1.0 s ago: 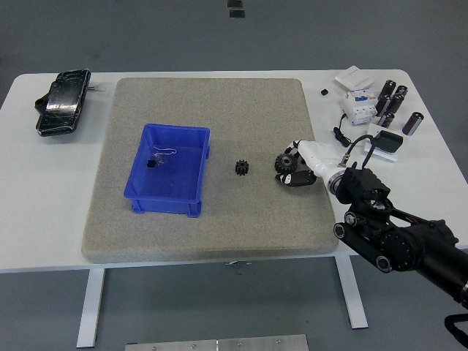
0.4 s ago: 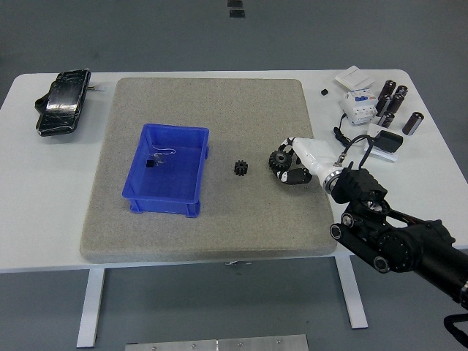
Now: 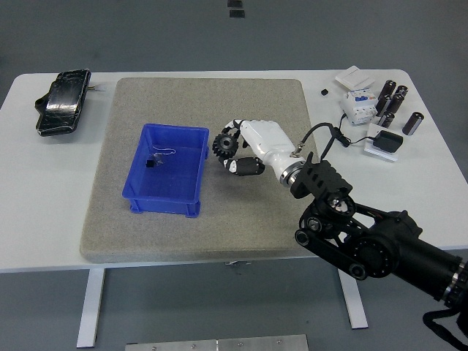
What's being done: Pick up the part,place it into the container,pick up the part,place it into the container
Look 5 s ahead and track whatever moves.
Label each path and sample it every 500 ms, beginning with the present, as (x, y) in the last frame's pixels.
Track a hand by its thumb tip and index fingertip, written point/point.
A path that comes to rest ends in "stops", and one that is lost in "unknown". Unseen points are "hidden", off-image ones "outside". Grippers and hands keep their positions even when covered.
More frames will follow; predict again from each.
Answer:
large black gear: (224, 146) (181, 164) (162, 184) (157, 185) stops
small black gear: hidden hidden hidden (241, 167) (241, 167) (240, 167) (236, 158) (205, 160) (177, 169) (171, 167) (170, 165)
white five-fingered robot hand: (221, 159)/(223, 132) (181, 178)/(178, 148) (169, 184)/(164, 131) (214, 175)/(220, 126) (231, 179)/(238, 135) (234, 179)/(234, 154) (233, 167)/(230, 152) (202, 171)/(198, 154) (178, 179)/(172, 143) (184, 161)/(190, 111) (264, 105)/(258, 82)

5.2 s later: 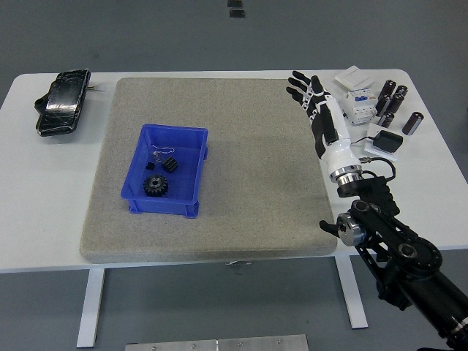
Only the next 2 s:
white five-fingered robot hand: (314, 77)/(294, 72) (364, 87)/(337, 86) (356, 82)/(334, 80) (346, 90)/(334, 81) (347, 88)/(339, 78)

